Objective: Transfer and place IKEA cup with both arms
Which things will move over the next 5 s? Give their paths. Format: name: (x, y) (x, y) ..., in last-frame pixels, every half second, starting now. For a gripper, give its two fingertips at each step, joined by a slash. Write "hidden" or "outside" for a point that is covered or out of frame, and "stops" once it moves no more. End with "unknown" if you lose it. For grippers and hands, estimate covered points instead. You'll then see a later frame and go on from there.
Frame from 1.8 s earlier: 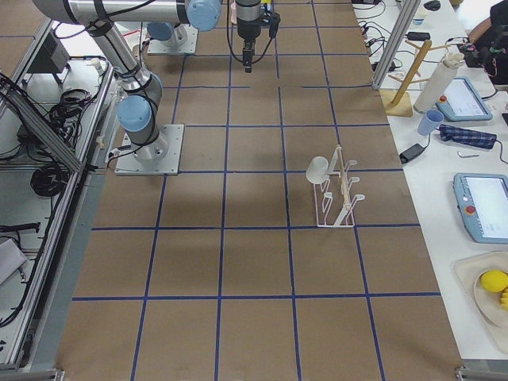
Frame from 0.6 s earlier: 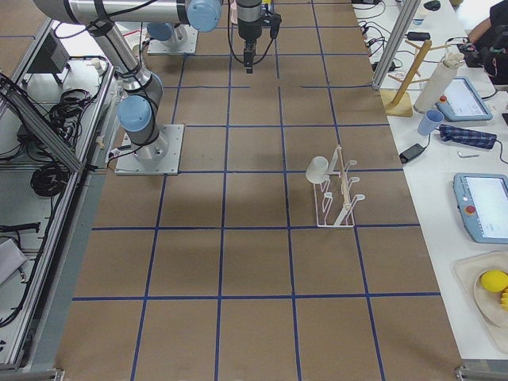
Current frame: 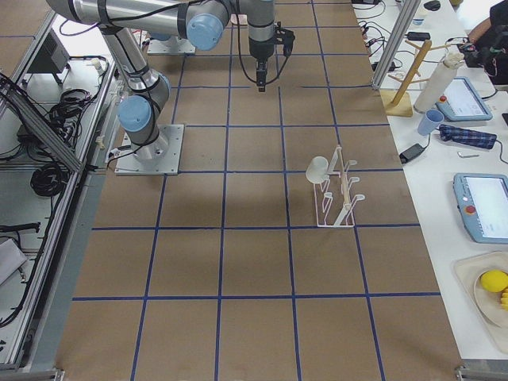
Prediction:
white cup: (317, 170) (317, 170) (317, 170) (317, 170) (317, 170) (317, 170) (317, 170) (317, 170) (317, 170) (315, 164) (310, 155)
robot's right gripper: (267, 79)/(266, 97) (282, 106)/(285, 125) (301, 126)/(307, 145) (312, 138)/(320, 157) (313, 146)/(321, 165) (315, 154)/(323, 173) (315, 157)/(323, 176) (315, 158)/(322, 176) (316, 160)/(321, 174) (317, 159)/(322, 172) (316, 152)/(321, 165)

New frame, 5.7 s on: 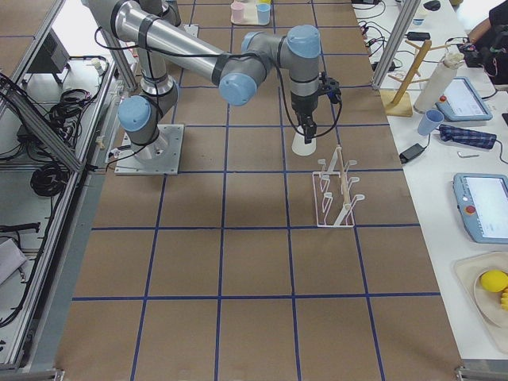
white cup: (304, 142) (291, 102) (281, 71) (270, 42) (261, 15) hidden hidden hidden hidden hidden hidden
robot's left gripper: outside outside outside outside outside outside outside (257, 1)/outside (260, 3)/outside (261, 6)/outside (260, 7)/outside
robot's right gripper: (303, 130)/(308, 143) (292, 92)/(293, 105) (277, 58)/(275, 70) (264, 25)/(260, 40) outside/(255, 13) outside/(256, 8) outside/(259, 7) outside/(259, 5) outside/(259, 5) outside/(256, 2) outside/(255, 2)

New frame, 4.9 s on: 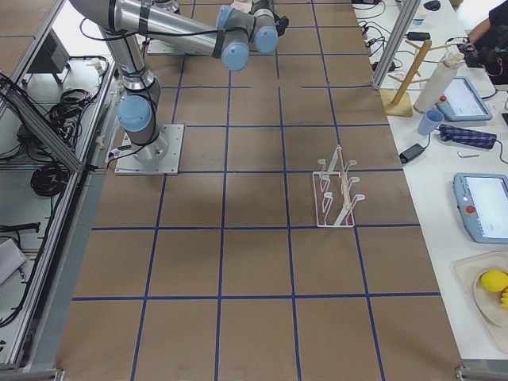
robot's left gripper: (260, 7)/outside (258, 6)/outside (259, 2)/outside outside outside outside outside outside outside outside outside
robot's right gripper: outside/(255, 2) outside/(255, 2) outside/(256, 3) outside/(256, 3) outside/(256, 5) (288, 4)/(271, 22) (275, 27)/(259, 46) (261, 49)/(246, 66) (254, 58)/(244, 74) (256, 62)/(251, 78) (257, 64)/(253, 81)

